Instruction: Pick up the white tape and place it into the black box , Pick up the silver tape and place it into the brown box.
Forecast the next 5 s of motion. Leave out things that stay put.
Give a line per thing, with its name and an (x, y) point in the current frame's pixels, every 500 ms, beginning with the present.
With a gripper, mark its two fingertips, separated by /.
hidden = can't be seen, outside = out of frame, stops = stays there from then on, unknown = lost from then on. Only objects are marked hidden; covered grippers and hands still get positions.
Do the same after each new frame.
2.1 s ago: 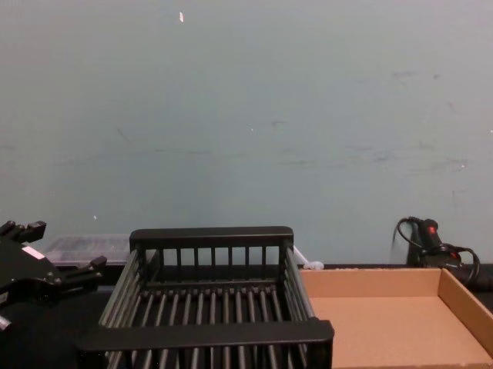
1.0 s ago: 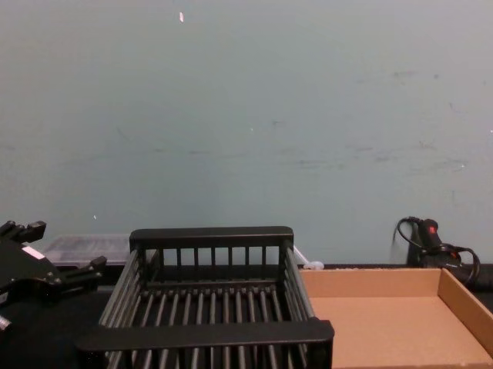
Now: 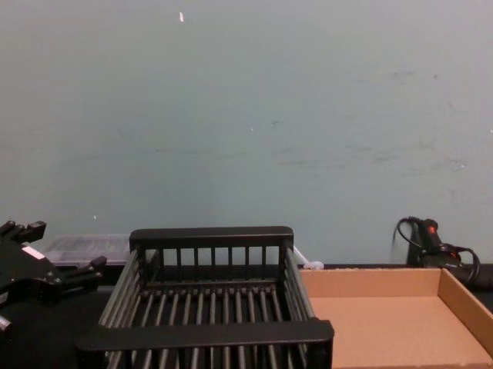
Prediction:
white tape roll: hidden hidden hidden hidden hidden (461, 367) (429, 327) (395, 293) (346, 277) (305, 268) (267, 268)
right gripper: outside outside outside outside outside (481, 347)/(489, 339) (447, 302)/(454, 294) (411, 269)/(419, 262) (364, 254)/(371, 247) (323, 245)/(330, 238) (284, 244)/(291, 238)

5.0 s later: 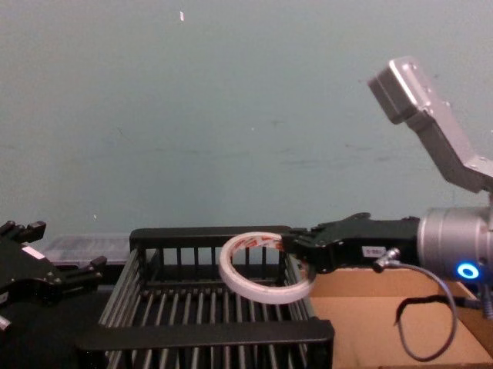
white tape roll: (267, 268) (252, 267) (253, 331) (252, 339) stops
right gripper: (284, 244)/(291, 238) (269, 244)/(276, 238) (265, 245)/(280, 235) (255, 252)/(289, 229) (254, 252)/(297, 224) (281, 249)/(327, 218) (328, 272)/(372, 234) (358, 334)/(384, 294) (370, 367)/(377, 334) outside outside

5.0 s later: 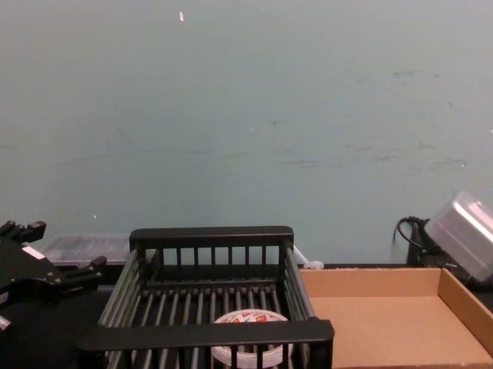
silver tape roll: hidden hidden hidden hidden hidden hidden hidden hidden (412, 333) (420, 303) (420, 298)
right gripper: outside outside outside outside outside outside outside (402, 359)/(411, 357) (412, 312)/(422, 304) (423, 285)/(433, 277) (423, 280)/(433, 273)

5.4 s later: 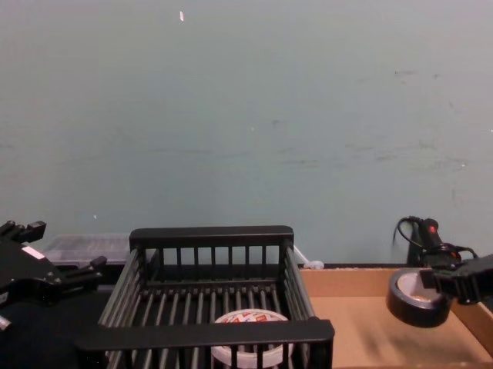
silver tape roll: (418, 298) (418, 321) (418, 339) stops
right gripper: (422, 280)/(432, 273) (411, 284)/(441, 269) (402, 287)/(449, 265) (404, 275)/(457, 247) (422, 256)/(476, 224) (445, 264)/(491, 235) (450, 273)/(491, 244) stops

